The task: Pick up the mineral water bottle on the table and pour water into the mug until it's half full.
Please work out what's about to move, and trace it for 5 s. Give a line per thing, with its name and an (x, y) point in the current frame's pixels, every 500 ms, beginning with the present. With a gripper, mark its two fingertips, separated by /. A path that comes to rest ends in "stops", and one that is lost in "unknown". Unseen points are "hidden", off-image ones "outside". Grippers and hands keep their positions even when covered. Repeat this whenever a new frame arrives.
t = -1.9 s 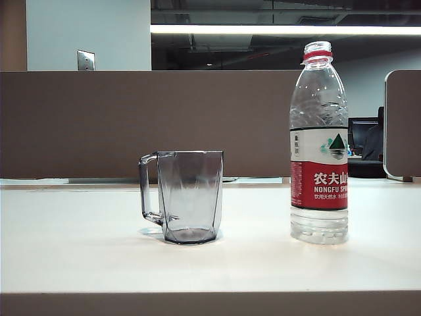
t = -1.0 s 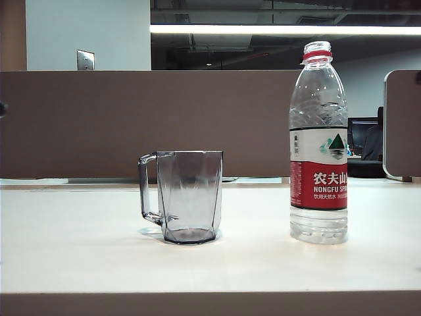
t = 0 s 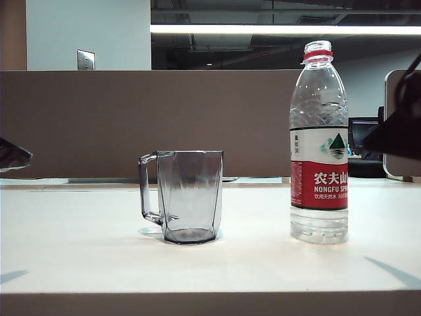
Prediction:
clear water bottle with red label: (319, 145) (319, 145) (319, 145) (318, 145) (295, 143) (283, 144) (289, 146) (290, 132) (284, 123) (285, 124) (288, 122)
robot's left gripper: (30, 160)/(30, 160) (33, 159)/(33, 159) (33, 159)/(33, 159) (33, 159)/(33, 159) (30, 138)/(30, 138) stops
robot's right gripper: (374, 135)/outside (315, 181)/(366, 180) (284, 178)/(333, 178) (289, 174)/(322, 175) (274, 182)/(302, 164) (284, 186)/(300, 156) (295, 176)/(302, 141) (302, 164)/(303, 125) (300, 150)/(299, 111) (305, 149)/(300, 110) (305, 147)/(300, 109)

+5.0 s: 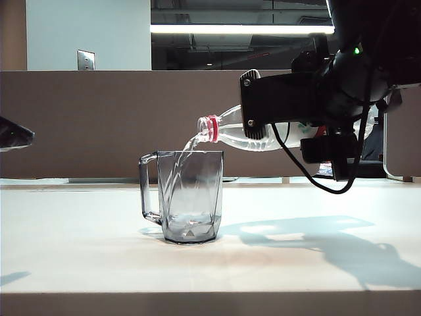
clear water bottle with red label: (288, 122) (288, 122) (291, 121) (291, 122) (291, 121) (291, 121) (290, 124) (290, 126) (289, 130) (304, 138) (302, 143)
robot's right gripper: (305, 147)/(300, 109) (305, 147)/(300, 108) (308, 146)/(303, 108) (308, 146)/(302, 108) (308, 145)/(302, 107) (308, 145)/(302, 106) (307, 146)/(303, 107) (299, 157)/(305, 121) (278, 156)/(309, 135) (285, 161)/(323, 161) (273, 171)/(309, 175)

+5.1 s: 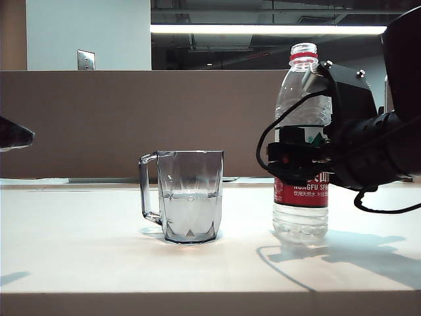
robot's left gripper: (30, 138)/(30, 138) (30, 138)/(30, 138) (30, 138)/(30, 138) (1, 143)/(1, 143) outside outside outside stops
robot's right gripper: (272, 171)/(308, 175) (266, 169)/(317, 174) (298, 162)/(352, 170) (325, 78)/(343, 87) outside outside outside outside outside outside outside

